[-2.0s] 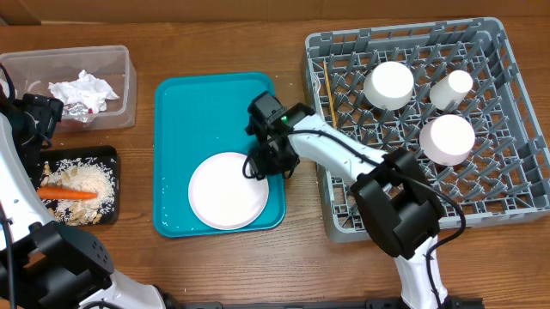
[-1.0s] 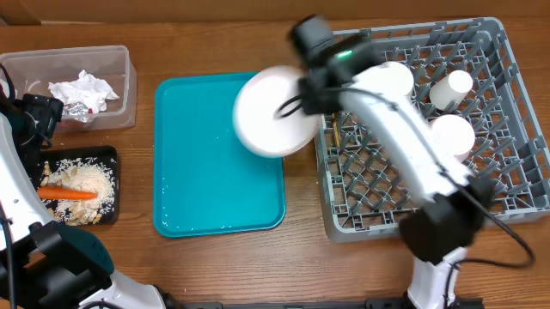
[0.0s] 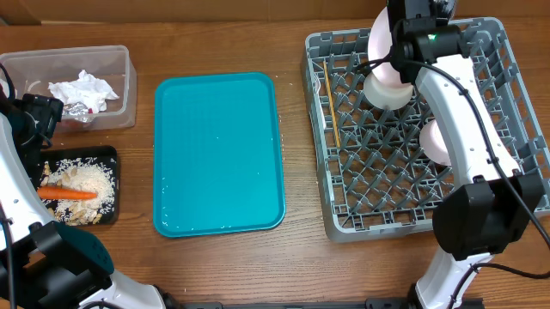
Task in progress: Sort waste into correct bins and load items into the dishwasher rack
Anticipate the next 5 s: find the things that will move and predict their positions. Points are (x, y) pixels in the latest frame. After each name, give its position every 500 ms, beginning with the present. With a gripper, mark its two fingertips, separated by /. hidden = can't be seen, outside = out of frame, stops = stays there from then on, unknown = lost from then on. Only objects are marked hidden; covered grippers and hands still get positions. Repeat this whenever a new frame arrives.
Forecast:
pale pink plate: (391, 46) (367, 58) (398, 67) (431, 84) (417, 98) (409, 109) (399, 109) (382, 110) (379, 105) stops
robot's right gripper: (440, 52)/(441, 52) (406, 58)/(406, 58) (432, 68)/(432, 68) (476, 97)/(476, 97) (438, 104)/(439, 104) (449, 115)/(449, 115) (422, 115)/(422, 115) (395, 122)/(423, 126) (356, 113)/(402, 119) (343, 99)/(388, 107) (280, 126)/(322, 122)

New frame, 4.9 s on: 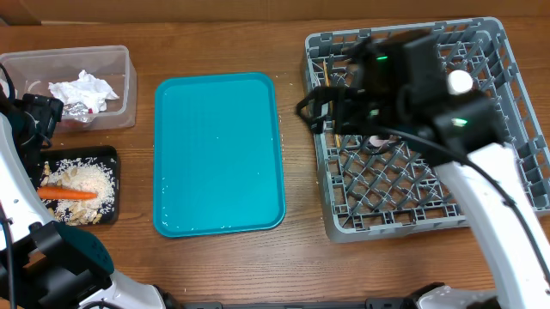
robot's left gripper: (43, 168)/(58, 122) (43, 168)/(58, 122) (43, 168)/(58, 122) (43, 168)/(58, 122) (43, 168)/(58, 122) (43, 168)/(58, 122) (41, 163)/(54, 117) (60, 130)/(75, 86) (61, 103)/(94, 74) (96, 79)/(139, 66) (113, 92)/(149, 87)
robot's right gripper: (295, 117)/(336, 115) (261, 137)/(300, 131) (278, 126)/(318, 119) (273, 128)/(314, 121) (288, 56)/(335, 56) (408, 24)/(456, 42) (422, 23)/(470, 44) stops

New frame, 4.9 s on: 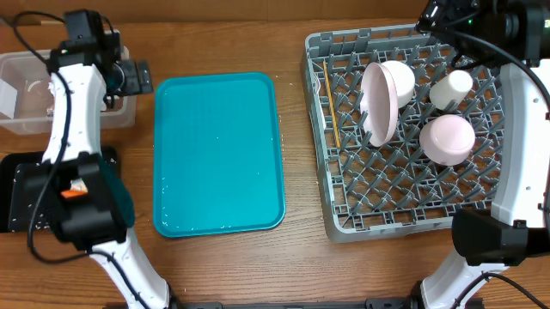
robot's left gripper: (109, 91)/(148, 85) (123, 84)/(140, 83) (130, 82)/(134, 83) (130, 77)/(131, 77) (116, 74)/(134, 75) (86, 54)/(129, 46) (65, 87)/(116, 67) (73, 131)/(123, 104) stops
robot's right gripper: (422, 24)/(470, 44) (422, 23)/(470, 44) (422, 24)/(470, 44) (422, 24)/(470, 44) (422, 24)/(470, 44) (422, 24)/(470, 44) (422, 24)/(470, 44) (422, 24)/(470, 44) (422, 24)/(470, 44) (437, 35)/(489, 55) (454, 21)/(508, 42)

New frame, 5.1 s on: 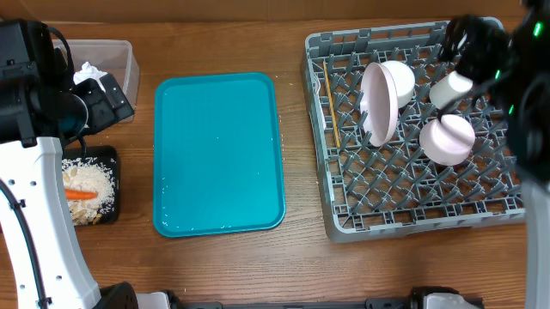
robot's left gripper: (74, 131)/(124, 104) (75, 131)/(124, 104) (75, 131)/(124, 104) (75, 131)/(124, 104) (75, 131)/(124, 104) (75, 131)/(124, 104) (75, 131)/(124, 104) (75, 131)/(124, 104) (100, 119)/(151, 98) (139, 150)/(186, 148) (155, 173)/(199, 176)
robot's right gripper: (449, 38)/(501, 57) (421, 138)/(465, 145) (405, 168)/(449, 168) (413, 166)/(458, 166) (405, 171)/(450, 173) stops

